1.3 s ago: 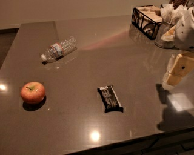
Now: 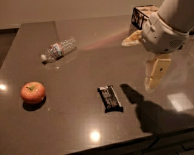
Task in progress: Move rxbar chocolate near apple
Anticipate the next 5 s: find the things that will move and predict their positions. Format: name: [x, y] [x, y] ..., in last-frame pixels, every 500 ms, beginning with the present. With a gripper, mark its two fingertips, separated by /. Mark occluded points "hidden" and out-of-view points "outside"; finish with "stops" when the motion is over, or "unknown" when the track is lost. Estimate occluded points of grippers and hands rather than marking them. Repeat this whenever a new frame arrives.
black RXBAR chocolate bar: [110, 99] [110, 99] [110, 99] [110, 99] [110, 99] [110, 99] [110, 99] [107, 99] [105, 98] [95, 87] [83, 78]
robot gripper: [122, 44]/[149, 92] [102, 61]/[141, 101] [92, 74]/[138, 106] [87, 84]/[136, 109] [86, 88]/[134, 110] [89, 90]/[130, 110] [93, 92]/[124, 107] [96, 93]/[116, 102] [99, 92]/[113, 101] [90, 80]/[103, 91] [79, 71]/[89, 82]

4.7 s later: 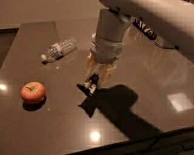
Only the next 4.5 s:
black RXBAR chocolate bar: [91, 84] [82, 80] [78, 85] [75, 91] [74, 97] [69, 98] [65, 97] [65, 99] [64, 103] [64, 103]
robot gripper: [87, 76]/[99, 87] [78, 73]/[88, 84] [76, 79]/[83, 91] [74, 85]/[79, 97] [73, 92]/[76, 103] [68, 92]/[71, 104] [65, 92]/[68, 103] [65, 91]/[68, 105] [65, 90]/[67, 108] [65, 83]/[68, 115]

